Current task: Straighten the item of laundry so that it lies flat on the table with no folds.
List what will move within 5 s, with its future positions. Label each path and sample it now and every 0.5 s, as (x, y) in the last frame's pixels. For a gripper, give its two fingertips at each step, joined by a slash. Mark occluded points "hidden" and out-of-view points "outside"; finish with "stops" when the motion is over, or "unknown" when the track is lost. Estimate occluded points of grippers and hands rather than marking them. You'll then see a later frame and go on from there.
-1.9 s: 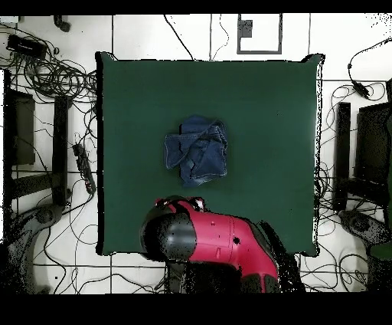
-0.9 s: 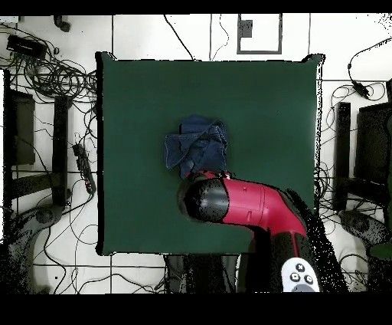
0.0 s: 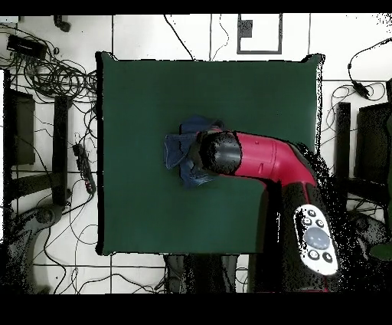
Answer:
gripper: (211, 138)/(224, 138) (217, 129)/(230, 128) (220, 129)/(233, 128) (216, 133)/(228, 133) (214, 138)/(226, 137) (214, 141)/(226, 141) (212, 144)/(225, 143) (212, 144)/(224, 143) (213, 143)/(225, 142) (221, 143)/(221, 143) (220, 142)/(220, 142)

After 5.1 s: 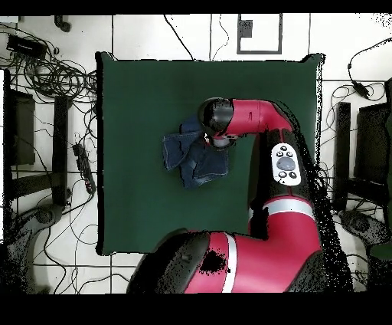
blue denim jeans: (197, 151) (197, 150) (197, 148) (195, 143) (188, 138) (178, 136) (174, 135) (170, 132) (162, 122) (157, 107) (148, 109)
gripper: (220, 142)/(220, 142) (222, 142)/(222, 142) (223, 142)/(223, 142) (218, 138)/(218, 138) (202, 133)/(202, 133) (192, 129)/(192, 129) (187, 131)/(187, 131) (180, 129)/(180, 129) (162, 104)/(162, 104) (141, 95)/(141, 95) (123, 93)/(123, 93)

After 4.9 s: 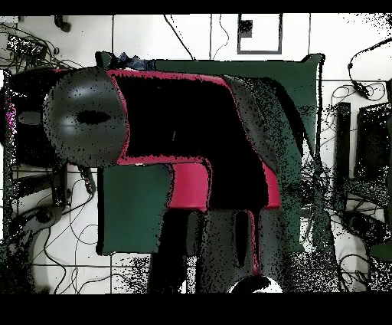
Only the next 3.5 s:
blue denim jeans: (146, 109) (155, 110) (169, 115) (184, 125) (197, 134) (223, 144) (241, 159) (252, 171)
gripper: (123, 93)/(123, 93) (135, 90)/(135, 90) (168, 105)/(168, 105) (179, 114)/(179, 114) (211, 134)/(211, 134) (268, 153)/(268, 153) (298, 182)/(298, 182) (324, 199)/(324, 199)

